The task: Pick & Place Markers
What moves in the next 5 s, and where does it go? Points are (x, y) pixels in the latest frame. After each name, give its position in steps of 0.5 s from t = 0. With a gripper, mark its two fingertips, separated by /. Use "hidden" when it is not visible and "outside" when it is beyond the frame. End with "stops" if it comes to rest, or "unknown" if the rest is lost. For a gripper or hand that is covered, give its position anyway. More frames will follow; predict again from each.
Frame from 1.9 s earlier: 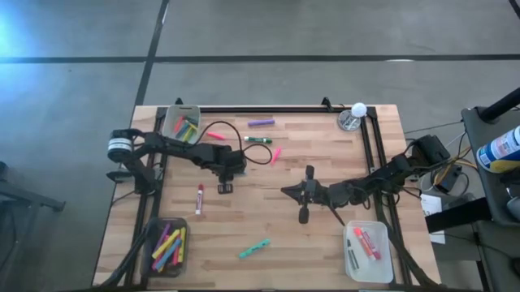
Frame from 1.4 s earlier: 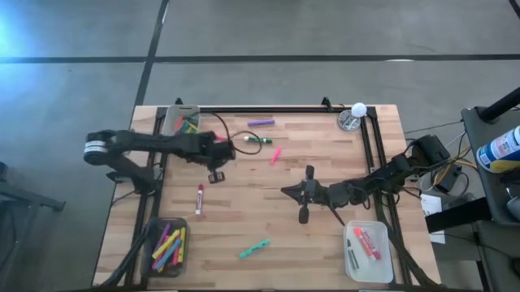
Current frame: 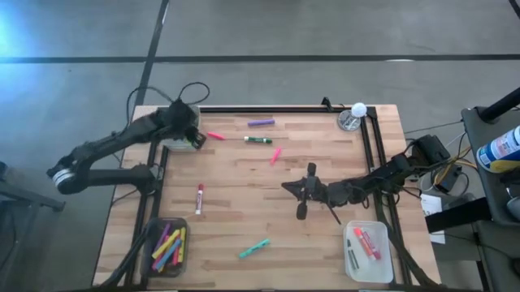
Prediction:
green dry-erase marker: (258, 140) (258, 140) (258, 140) (259, 139) (259, 139) (260, 138) (294, 171) (328, 205) (362, 238) hidden hidden
robot's left gripper: (193, 127)/(197, 130) (225, 164)/(225, 166) (222, 168)/(222, 168) stops
robot's right gripper: (281, 185)/(281, 185) (275, 161)/(277, 159) (265, 142)/(268, 136) (266, 142)/(268, 136) (270, 144)/(271, 141) (270, 143)/(271, 140) (280, 145)/(281, 143) (329, 196)/(332, 194) (377, 252)/(380, 251) (382, 261)/(385, 259) (369, 259)/(375, 251)

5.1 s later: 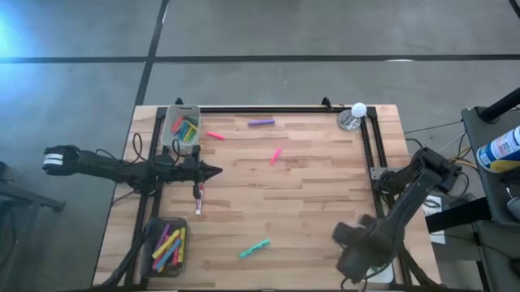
pink highlighter: (275, 157) (275, 157) (275, 157) (275, 157) (276, 156) (273, 155) (264, 154) (255, 152) (250, 160) (246, 167) (246, 167)
robot's left gripper: (222, 170)/(222, 170) (222, 170)/(222, 170) (222, 170)/(222, 170) (223, 170)/(223, 170) (223, 170)/(223, 171) (223, 171)/(223, 171) (222, 166)/(223, 169) (222, 169)/(221, 174) (230, 166)/(229, 171) (246, 167)/(245, 172) (252, 168)/(252, 170)
robot's right gripper: (354, 253)/(359, 245) (284, 208)/(284, 208) (282, 154)/(287, 152) (277, 149)/(284, 147) (276, 152)/(282, 151) (277, 152)/(281, 151) (277, 151)/(278, 150) (253, 149)/(254, 148) (248, 158)/(248, 156) (245, 163)/(245, 161) (244, 165)/(245, 163)

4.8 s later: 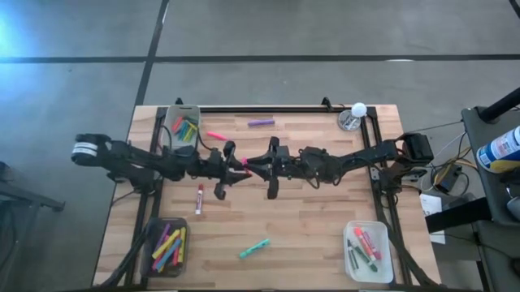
pink highlighter: (246, 167) hidden hidden hidden hidden hidden hidden hidden (187, 130) stops
robot's left gripper: (253, 168)/(252, 174) (244, 155)/(244, 157) (198, 127)/(200, 127) (186, 122)/(187, 123) (186, 127)/(188, 127) (185, 126)/(188, 127) (193, 125)/(195, 126) (222, 170)/(222, 170) (235, 214)/(235, 214) (242, 240)/(242, 245) (245, 247)/(247, 255)
robot's right gripper: (245, 164)/(245, 162) (247, 163)/(248, 156) (260, 162)/(262, 156) (262, 164)/(263, 162) (263, 164)/(263, 162) (263, 165)/(264, 163) (265, 167)/(265, 165) (277, 173)/(277, 170) stops

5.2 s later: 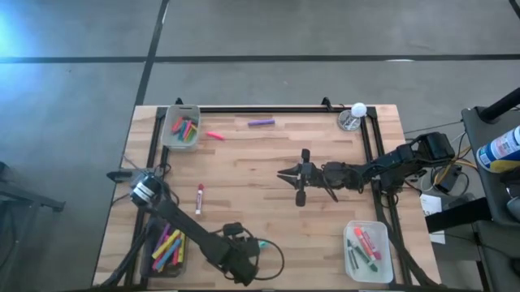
teal marker: (254, 248) (254, 248) (254, 249) (238, 234) (205, 222) (179, 219) (170, 217) (167, 218) (173, 236) (175, 243) (171, 245)
robot's left gripper: (245, 248)/(247, 255) (242, 247)/(243, 254) (239, 248)/(239, 251) (229, 235)/(230, 238) (191, 226)/(193, 229) (164, 224)/(166, 227) (158, 225)/(160, 228) (158, 228)/(160, 230) (161, 245)/(162, 247) (153, 252)/(157, 258) (183, 243)/(184, 252)

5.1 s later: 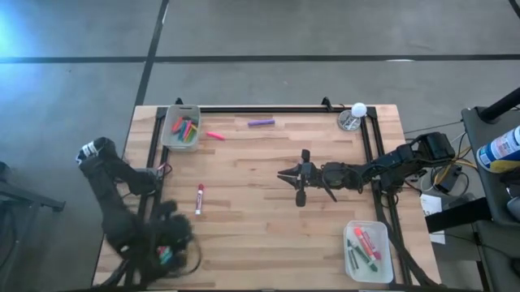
robot's left gripper: (192, 230)/(194, 239) (221, 156)/(221, 157) (217, 132)/(220, 133) (221, 135)/(226, 136) (214, 140)/(219, 141) (206, 138)/(212, 140) (207, 139)/(212, 141) (207, 139)/(212, 142) (208, 140)/(211, 141) (211, 134)/(212, 135) (189, 120)/(191, 121)

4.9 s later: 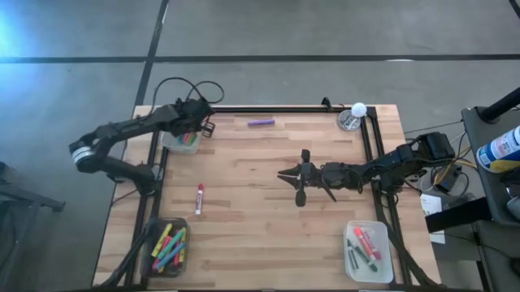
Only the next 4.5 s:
purple marker: (261, 122) (261, 122) (261, 122) (261, 122) (261, 122) (261, 122) (261, 122) (260, 122) (256, 127) (248, 134)
robot's left gripper: (194, 120)/(195, 121) (184, 131)/(185, 132) (184, 121)/(187, 123) (229, 121)/(230, 121) (249, 128)/(249, 129) (254, 119)/(257, 123) (250, 121)/(252, 124) (249, 124)/(251, 128) (251, 125)/(252, 127) (243, 133)/(244, 135)

